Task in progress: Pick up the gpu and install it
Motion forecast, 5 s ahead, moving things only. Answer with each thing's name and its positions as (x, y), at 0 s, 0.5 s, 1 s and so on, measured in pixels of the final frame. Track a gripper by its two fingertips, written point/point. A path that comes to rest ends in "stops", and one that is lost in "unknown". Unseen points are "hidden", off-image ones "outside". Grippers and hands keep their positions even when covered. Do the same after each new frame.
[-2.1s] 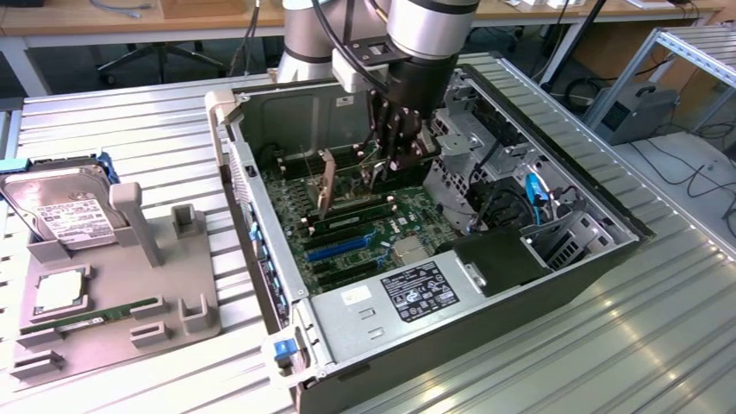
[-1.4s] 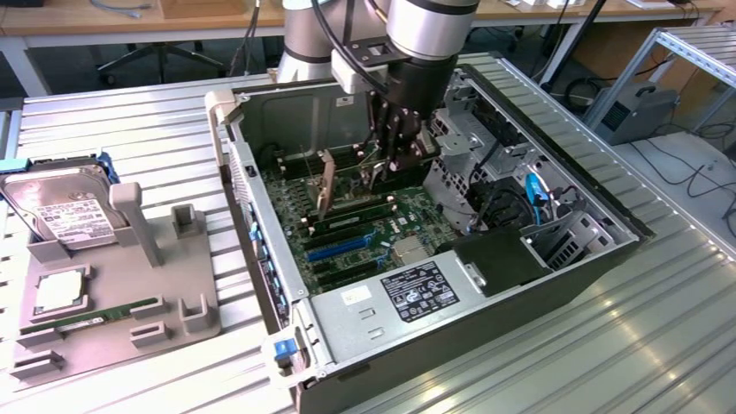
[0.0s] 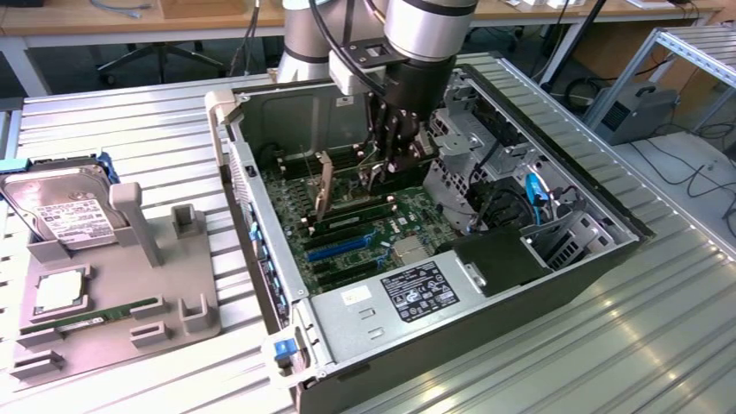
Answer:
graphics card with black fan and metal bracket: (378, 174) (378, 174) (376, 175) (375, 176) (373, 176) (373, 177) (371, 179) (370, 180) (370, 183) stops
gripper: (381, 168)/(387, 177) (380, 168)/(386, 177) (378, 168)/(385, 178) (377, 169)/(383, 178) (375, 170)/(382, 179) (376, 171)/(381, 180) (376, 171)/(381, 181) (376, 172)/(381, 182) (375, 176)/(380, 186) stops

